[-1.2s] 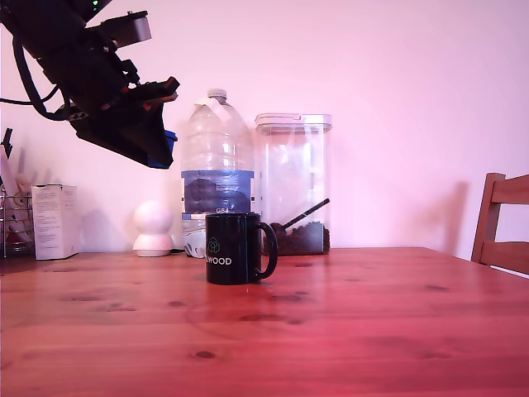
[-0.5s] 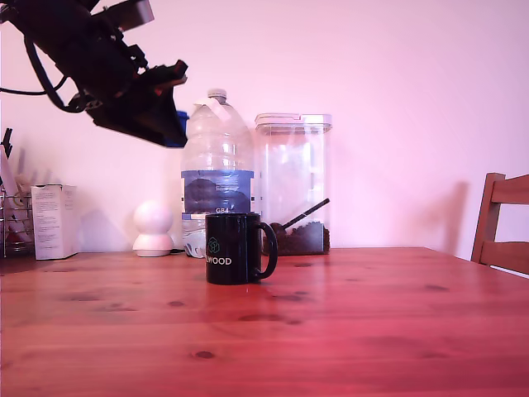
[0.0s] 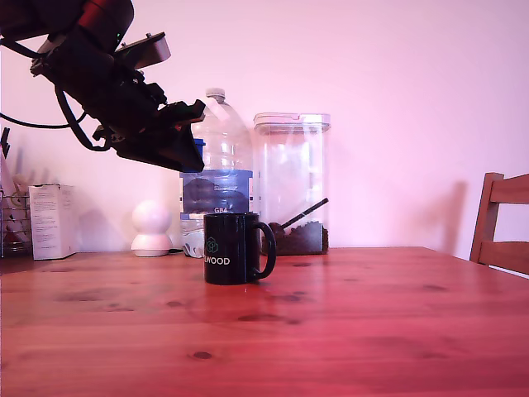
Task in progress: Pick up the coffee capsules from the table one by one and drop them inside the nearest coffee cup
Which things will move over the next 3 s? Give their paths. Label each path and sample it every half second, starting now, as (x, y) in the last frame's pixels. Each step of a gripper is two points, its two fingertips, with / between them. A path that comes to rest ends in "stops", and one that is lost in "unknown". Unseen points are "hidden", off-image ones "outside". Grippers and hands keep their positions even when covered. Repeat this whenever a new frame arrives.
blue coffee capsule: (191, 156) (210, 160) (225, 168) (226, 191) (226, 191) hidden hidden
black robot gripper: (201, 169)/(199, 164) (218, 173)/(218, 168) (232, 182)/(234, 176) (232, 204)/(233, 198) (227, 203)/(235, 198) (218, 195)/(236, 192) (220, 170)/(223, 167)

